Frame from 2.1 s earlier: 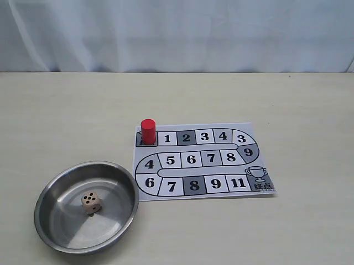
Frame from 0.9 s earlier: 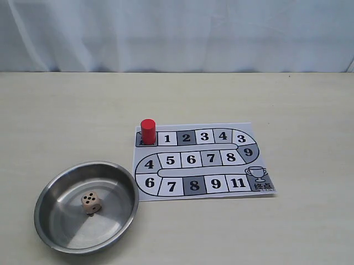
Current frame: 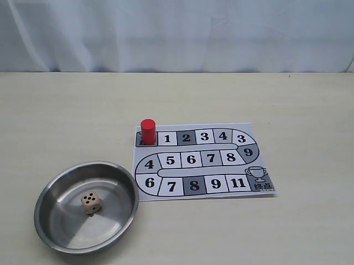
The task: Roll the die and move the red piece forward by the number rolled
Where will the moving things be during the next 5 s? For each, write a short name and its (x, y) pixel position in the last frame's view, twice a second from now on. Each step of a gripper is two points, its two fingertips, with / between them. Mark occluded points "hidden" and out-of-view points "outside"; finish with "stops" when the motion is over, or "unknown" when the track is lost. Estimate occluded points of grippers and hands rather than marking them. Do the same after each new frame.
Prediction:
wooden die: (91, 203) (91, 203) (91, 203) (91, 203) (91, 203) (91, 203) hidden hidden hidden hidden (78, 137)
left gripper: outside (11, 147)/(13, 135) (60, 167)/(64, 157) (89, 194)/(94, 185) (103, 201)/(101, 181) (109, 209)/(105, 187) (112, 212)/(108, 195) (112, 175)/(106, 162) (109, 117)/(98, 103) (104, 105)/(93, 90) (105, 104)/(93, 85)

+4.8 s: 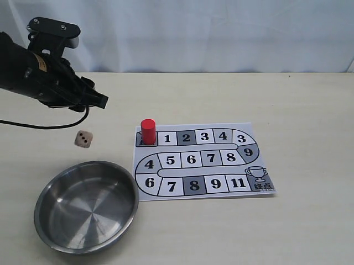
wooden die: (84, 139) (69, 135) (66, 133) stops
left gripper: (105, 104)/(93, 85) (104, 105)/(93, 86) (100, 110)/(90, 88) (88, 108)/(85, 100) (65, 116)/(61, 109) (42, 124)/(37, 117) (50, 129)/(46, 122) (66, 134)/(63, 126) (67, 133)/(64, 126) (60, 121)/(58, 113) outside

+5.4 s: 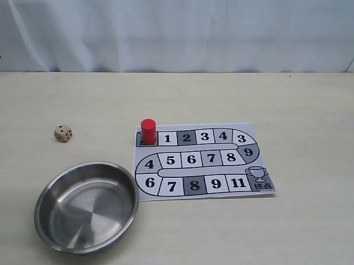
right gripper: outside outside outside outside (298, 57)/(298, 47) (237, 79)/(238, 71) (183, 100)/(184, 91) (155, 111)/(154, 101) (140, 122)/(141, 109) (140, 132)/(143, 117) (139, 131)/(144, 114)

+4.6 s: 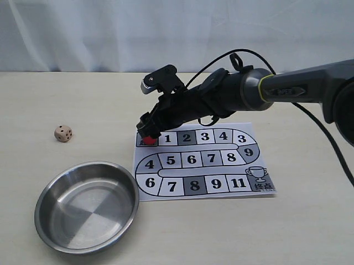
red cylinder game piece: (148, 132) (148, 127) (149, 121) (158, 119) (170, 124) (168, 129) (171, 113) (184, 118) (187, 128) (187, 131) (186, 131)
right gripper: (140, 134)/(143, 119) (139, 130)/(145, 113) (138, 126)/(146, 108) (145, 123)/(153, 105) (160, 124)/(169, 108) (158, 129)/(167, 113) (162, 116)/(169, 99) (173, 122)/(181, 105) (176, 131)/(185, 115) (176, 134)/(185, 117) (176, 139)/(183, 123)

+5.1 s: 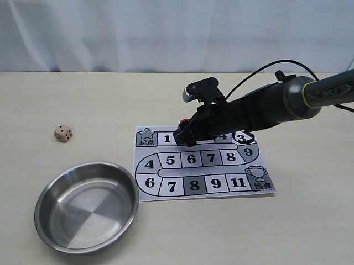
right gripper: (176, 141)/(182, 125) (170, 123)/(178, 112) (194, 73)/(198, 59) (250, 56)/(254, 50) (310, 68)/(313, 62) (343, 51)/(347, 43) (301, 81)/(299, 52) outside outside outside outside

